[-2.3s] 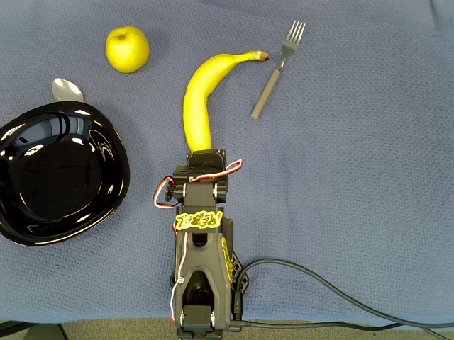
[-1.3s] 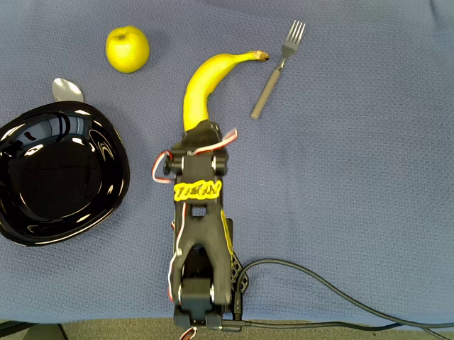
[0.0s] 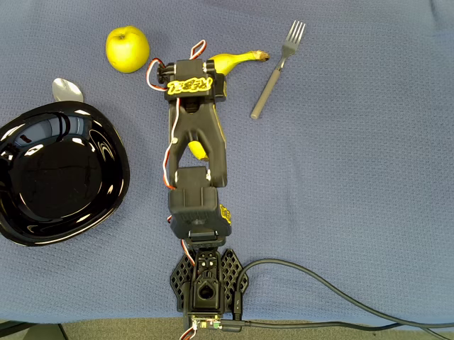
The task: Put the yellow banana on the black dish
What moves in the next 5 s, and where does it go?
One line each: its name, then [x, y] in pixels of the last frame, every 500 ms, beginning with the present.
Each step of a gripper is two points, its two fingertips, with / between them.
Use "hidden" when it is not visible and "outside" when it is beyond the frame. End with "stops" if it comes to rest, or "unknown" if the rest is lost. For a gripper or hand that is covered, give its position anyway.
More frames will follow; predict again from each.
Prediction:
yellow banana: [203, 95] [203, 95] [203, 95] [203, 95] [204, 95] [205, 95] [205, 96] [193, 96] [163, 85] [128, 98] [100, 122]
black robot gripper: [183, 99]/[213, 100] [169, 110]/[210, 109] [170, 110]/[213, 109] [175, 111]/[214, 110] [182, 111]/[214, 110] [187, 108]/[211, 107] [186, 106]/[210, 106] [174, 105]/[199, 103] [143, 104]/[170, 96] [106, 121]/[133, 112] [76, 141]/[103, 139]

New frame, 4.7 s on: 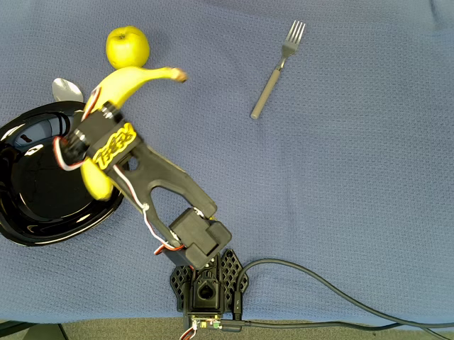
yellow banana: [109, 113] [92, 130] [75, 147] [62, 156] [63, 159] [64, 162] stops
black robot gripper: [86, 137]/[112, 130] [68, 144]/[96, 148] [51, 156]/[78, 165] [38, 164]/[66, 174] [38, 166]/[68, 175] [39, 169]/[71, 177] [56, 155]/[86, 159] [97, 121]/[121, 118] [159, 110]/[175, 108] [199, 135]/[207, 135] [201, 161]/[209, 161]

